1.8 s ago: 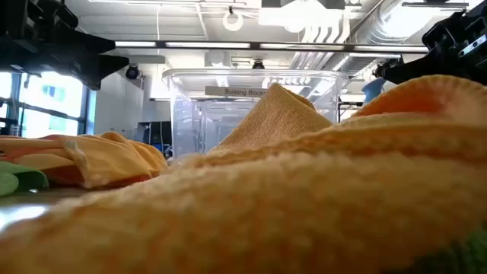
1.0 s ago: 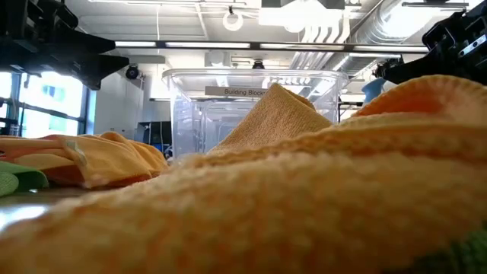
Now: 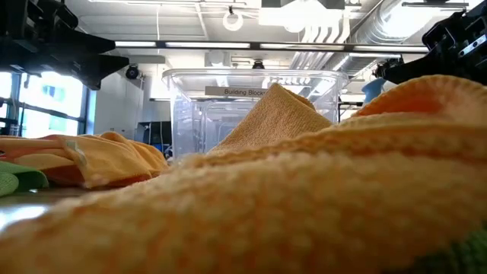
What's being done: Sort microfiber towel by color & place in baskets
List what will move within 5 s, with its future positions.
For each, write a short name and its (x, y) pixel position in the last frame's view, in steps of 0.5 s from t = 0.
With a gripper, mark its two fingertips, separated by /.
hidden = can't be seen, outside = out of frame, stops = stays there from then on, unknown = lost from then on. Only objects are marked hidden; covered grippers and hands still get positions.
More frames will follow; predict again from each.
robot's right gripper: (383, 76)/(383, 76) (383, 76)/(383, 76) (383, 76)/(383, 76) (385, 50)/(385, 50) (397, 53)/(397, 53) (444, 96)/(444, 96) (451, 130)/(463, 130) (441, 128)/(445, 131) (456, 145)/(448, 145) (461, 143)/(461, 143) (417, 55)/(417, 55)

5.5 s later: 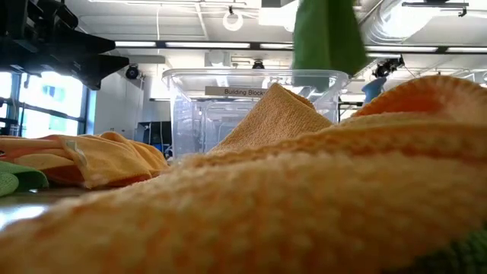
green microfiber towel: (327, 40) (264, 65) (253, 93) (250, 134) hidden hidden hidden hidden hidden hidden hidden
robot's left gripper: (129, 63)/(117, 49) (129, 63)/(117, 49) (129, 63)/(117, 49) (129, 63)/(117, 49) (129, 63)/(117, 49) (129, 63)/(117, 49) (129, 63)/(117, 49) (131, 65)/(121, 52) (132, 67)/(125, 50) (137, 59)/(136, 44) (141, 68)/(145, 56)
robot's right gripper: outside (267, 14)/(267, 14) (252, 43)/(252, 43) (242, 83)/(242, 83) (251, 125)/(251, 125) (246, 120)/(254, 124) (254, 99)/(262, 103) (276, 102)/(279, 103) (307, 91)/(307, 92) (342, 57)/(342, 57) (384, 69)/(384, 69)

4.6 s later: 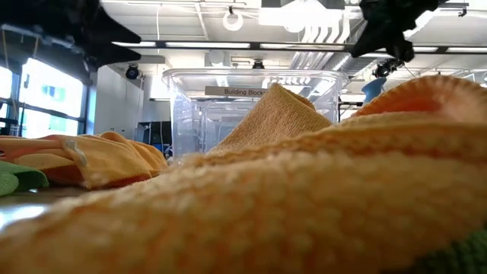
orange microfiber towel with white tag: (72, 161) (72, 161) (72, 161) (72, 161) (72, 162) (102, 131) (138, 91) (175, 52) (188, 36) (196, 27) (211, 27)
clear plastic bin with label: (255, 122) (255, 122) (255, 122) (255, 122) (255, 122) (253, 119) (252, 115) (250, 111) (245, 114) (239, 119) (234, 123)
robot's left gripper: (142, 57)/(143, 44) (128, 69)/(132, 57) (64, 107)/(64, 101) (64, 145)/(55, 144) (67, 150)/(59, 152) (88, 113)/(88, 113) (136, 15)/(136, 15) outside outside outside outside
robot's right gripper: (352, 57)/(352, 57) (385, 69)/(385, 69) (382, 69)/(382, 69) (381, 69)/(381, 69) (378, 70)/(378, 70) (386, 75)/(386, 75) stops

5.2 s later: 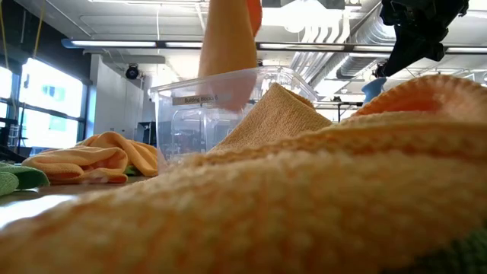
orange microfiber towel with white tag: (230, 42) (200, 90) (215, 132) (215, 134) (216, 134) (218, 134) (218, 134) (218, 134) (218, 134) (219, 134) (224, 133)
robot's left gripper: outside (218, 31)/(218, 31) (228, 85)/(231, 84) (179, 73)/(185, 73) (171, 102)/(177, 101) (165, 90)/(173, 83) (171, 77)/(177, 65) (145, 62)/(149, 56) (120, 115)/(120, 116) (152, 134)/(152, 134) (151, 126)/(151, 126)
robot's right gripper: (385, 75)/(385, 75) (385, 75)/(385, 75) (385, 75)/(385, 75) (385, 75)/(385, 75) (385, 75)/(385, 75) (384, 75)/(384, 75) (374, 68)/(374, 68) (371, 78)/(371, 78) (363, 84)/(363, 84) (339, 99)/(339, 99) (328, 104)/(328, 104)

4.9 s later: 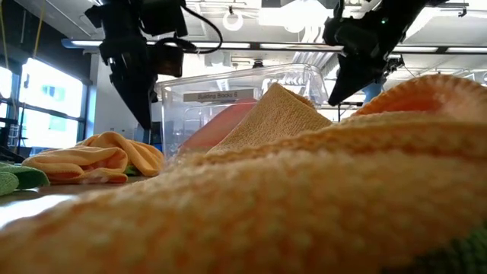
robot's left gripper: (148, 129)/(148, 129) (160, 108)/(160, 108) (165, 105)/(165, 105) (146, 116)/(146, 116) (105, 134)/(105, 134) (90, 81)/(90, 81) (85, 70)/(85, 70) (86, 59)/(86, 59) stops
robot's right gripper: (330, 105)/(330, 105) (321, 104)/(321, 104) (322, 106)/(322, 106) (327, 109)/(327, 109) (381, 105)/(381, 105) (430, 81)/(430, 81) outside outside outside outside outside

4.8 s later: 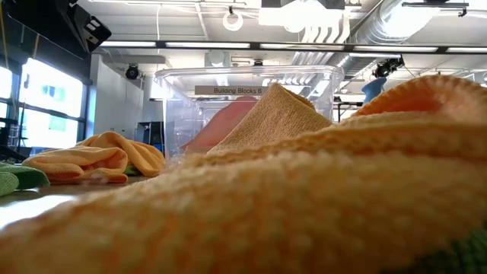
orange microfiber towel with white tag: (227, 133) (227, 133) (227, 133) (227, 133) (227, 133) (226, 140) (225, 145) (225, 147) (225, 149) (225, 151) (221, 152)
orange microfiber towel: hidden (453, 46) (372, 32) (278, 22) (265, 28) (263, 53) (248, 94) (243, 124) (240, 135) (237, 142) (231, 143)
robot's right gripper: outside outside outside outside outside outside (261, 37)/(261, 37) (253, 108)/(253, 108) (247, 124)/(247, 124) (251, 162)/(252, 162) (250, 158)/(250, 158)

